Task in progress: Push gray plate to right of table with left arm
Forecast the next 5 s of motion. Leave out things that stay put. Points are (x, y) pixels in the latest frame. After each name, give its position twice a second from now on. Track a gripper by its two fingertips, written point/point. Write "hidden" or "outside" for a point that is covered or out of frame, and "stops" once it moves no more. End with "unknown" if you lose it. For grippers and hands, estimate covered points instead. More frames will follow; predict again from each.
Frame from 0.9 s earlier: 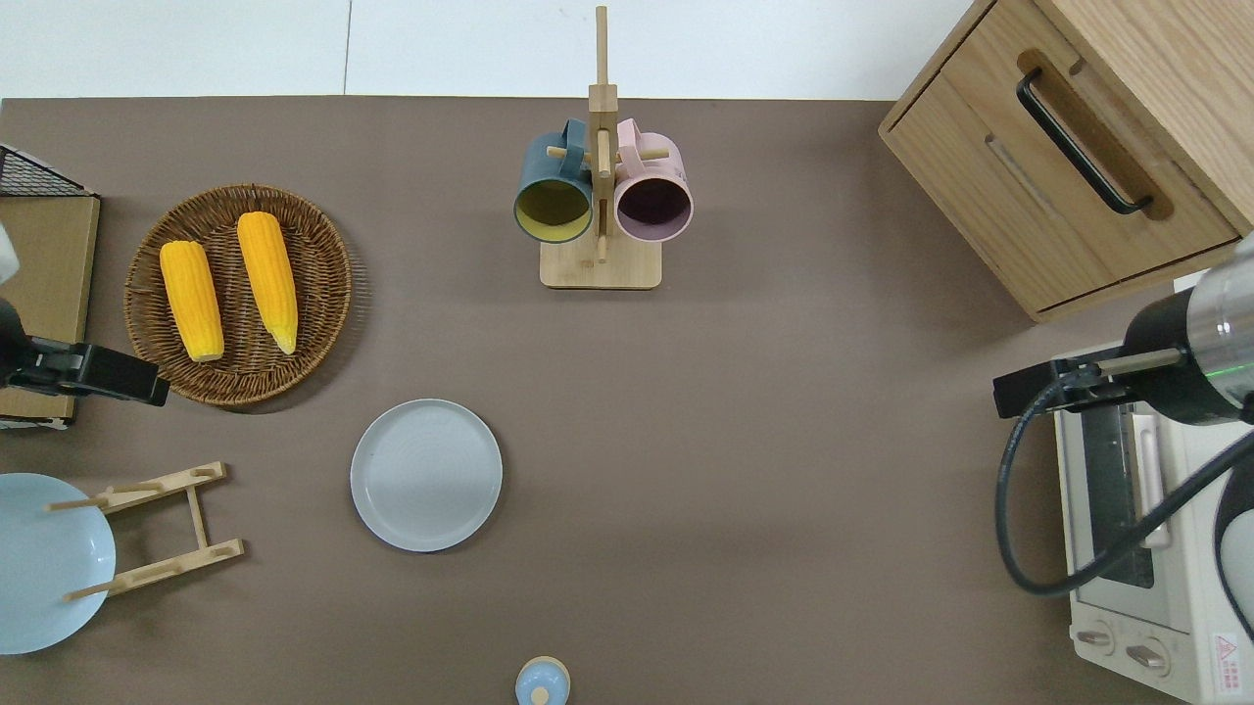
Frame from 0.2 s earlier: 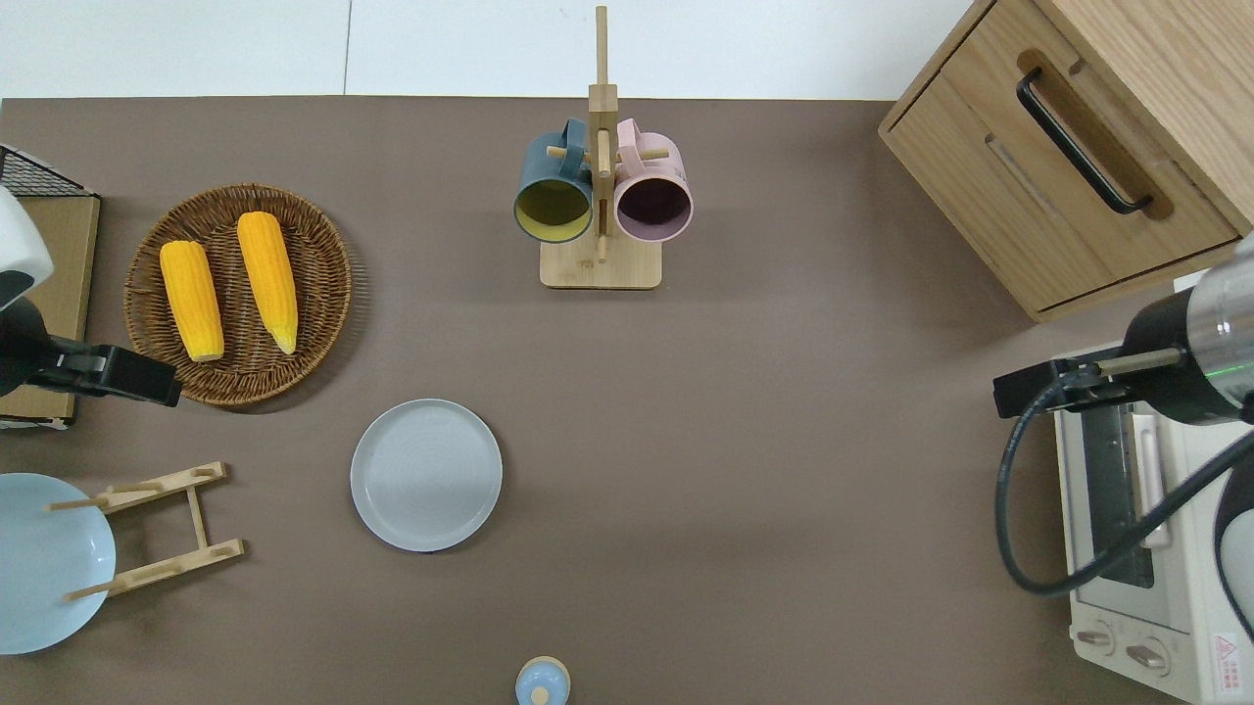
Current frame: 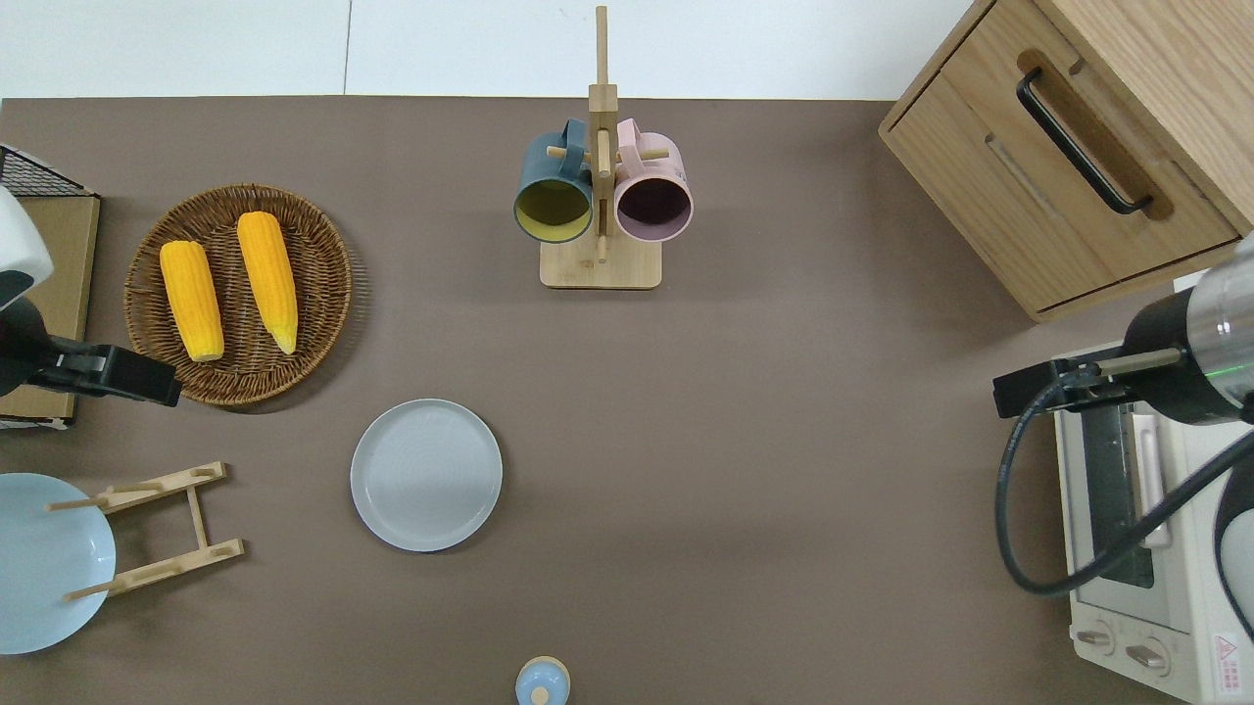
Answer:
gray plate: (425, 474) (425, 474) (425, 474) (425, 474) (425, 474) (425, 474) (425, 474) (429, 474) (431, 472) (471, 473) (517, 474)
robot's left gripper: (173, 396)/(70, 384) (194, 395)/(89, 392) (255, 407)/(163, 404) (318, 455)/(237, 452) (364, 477)/(290, 472) (379, 484)/(309, 483) (394, 482)/(326, 485) (383, 480)/(353, 482) (371, 479)/(364, 480) (387, 480)/(383, 480) (444, 487)/(440, 487)

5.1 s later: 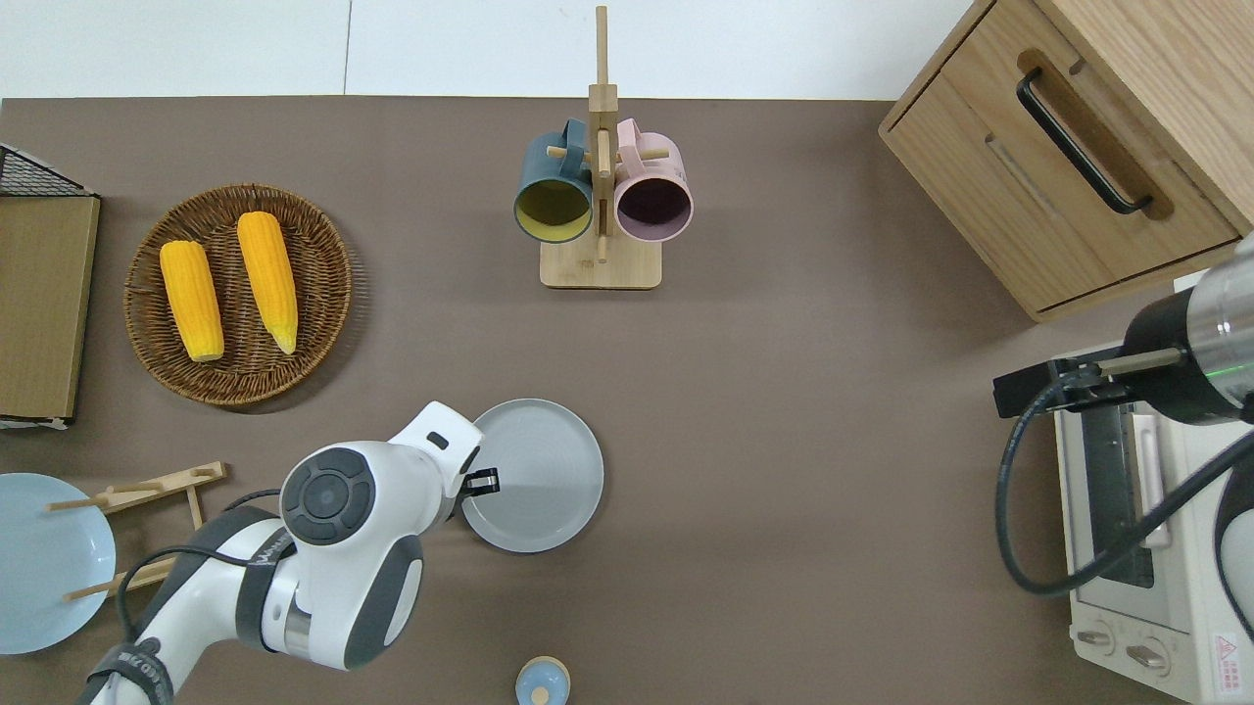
gray plate: (529, 474) (604, 471) (668, 455) (717, 443) (735, 440) (749, 436) stops
robot's left gripper: (463, 488)/(460, 489) (544, 487)/(540, 488) (614, 475)/(611, 476) (660, 466)/(656, 467) (679, 464)/(675, 466) (697, 460)/(671, 469) (715, 450)/(651, 473) (669, 436)/(598, 456) (561, 417)/(482, 429) (430, 412)/(341, 416) (322, 387)/(222, 388)

